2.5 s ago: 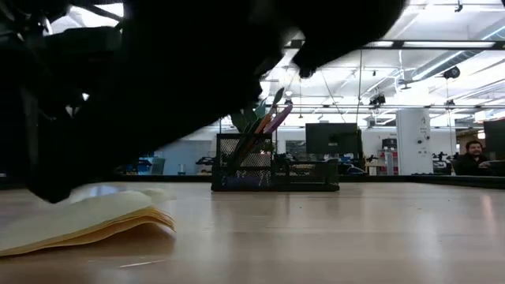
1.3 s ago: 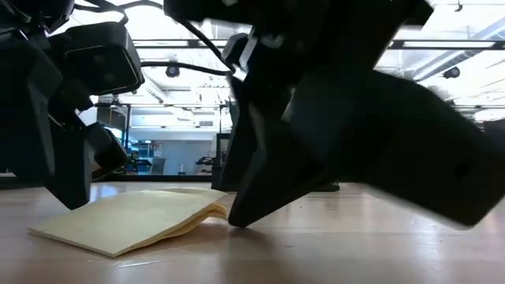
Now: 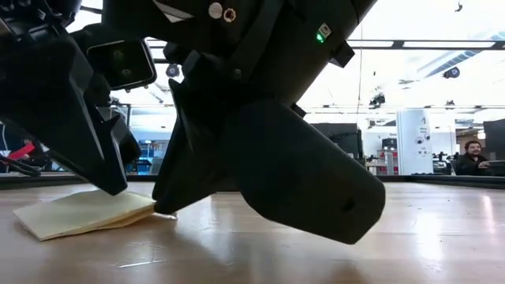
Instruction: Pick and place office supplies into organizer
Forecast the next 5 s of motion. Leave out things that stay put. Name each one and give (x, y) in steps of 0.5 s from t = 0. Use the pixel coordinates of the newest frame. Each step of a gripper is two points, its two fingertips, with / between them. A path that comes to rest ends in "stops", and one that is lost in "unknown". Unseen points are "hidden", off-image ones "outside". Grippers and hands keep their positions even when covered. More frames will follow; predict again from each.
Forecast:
yellow sticky note pad: (93, 213) (127, 188) (151, 191) (158, 200) (158, 201) (156, 203) (153, 202) (148, 202) (142, 205) (175, 182) (275, 131)
robot's left gripper: (116, 183)/(94, 163) (118, 131)/(95, 97) outside (122, 140)/(109, 123) (137, 194)/(129, 187) (133, 204)/(124, 197) (127, 205)/(116, 196) (132, 197)/(120, 185) (133, 197)/(122, 185) (167, 100)/(157, 74) outside
robot's right gripper: (162, 207)/(161, 200) (165, 170)/(165, 170) (234, 92)/(234, 92) (254, 130)/(253, 129) (198, 141)/(193, 136) (235, 169)/(214, 148) (204, 215)/(185, 184) (191, 208)/(178, 182) (188, 206)/(182, 197) (203, 186)/(202, 186) (296, 118)/(296, 118)

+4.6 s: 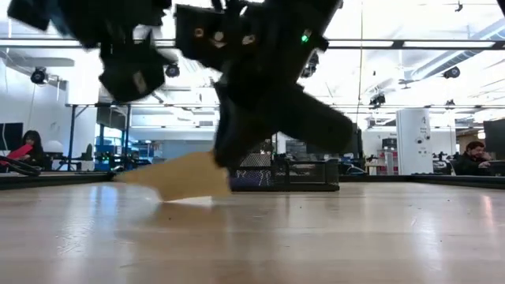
yellow sticky note pad: (183, 177) (298, 120) (303, 134) (307, 149) (306, 151) (303, 149) (314, 147) (314, 154) (308, 181) stops
robot's left gripper: (173, 65)/(162, 36) outside outside (164, 7)/outside (167, 18)/outside (171, 23)/(167, 1) (171, 33)/(168, 13) (177, 39)/(176, 20) (177, 38)/(176, 19) (176, 35)/(174, 15) outside
robot's right gripper: (215, 169)/(215, 169) (318, 109)/(318, 109) (339, 114)/(339, 114) (321, 134)/(321, 134) (324, 144)/(324, 144) (321, 149)/(321, 149) (341, 138)/(341, 138) (336, 153)/(336, 153) (321, 151)/(321, 151) (312, 126)/(312, 126) outside

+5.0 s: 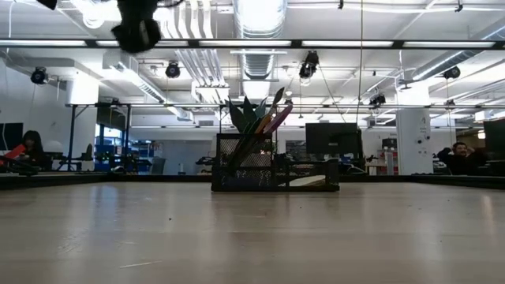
robot's left gripper: outside outside outside (156, 5)/outside (132, 15)/outside (125, 32)/(113, 15) (117, 19)/(103, 1) outside outside outside (94, 31)/(76, 10)
robot's right gripper: outside outside outside outside (414, 28)/(414, 28) (414, 33)/(414, 33) (407, 52)/(407, 52) (399, 63)/(399, 63) (397, 69)/(397, 69) (398, 66)/(398, 66) (398, 63)/(398, 63)

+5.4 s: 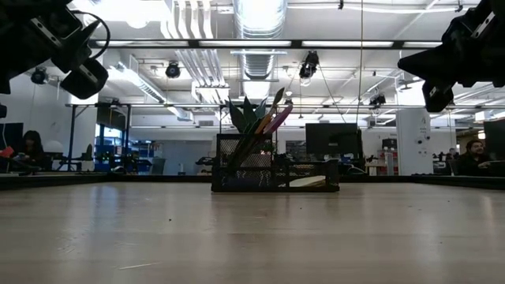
robot's left gripper: (94, 27)/(75, 6) (109, 58)/(94, 45) (120, 62)/(109, 54) stops
robot's right gripper: (398, 65)/(398, 65) (398, 65)/(398, 65) (398, 65)/(398, 65) (398, 65)/(398, 65) (398, 65)/(398, 65) (422, 44)/(422, 44) (416, 43)/(416, 43) stops

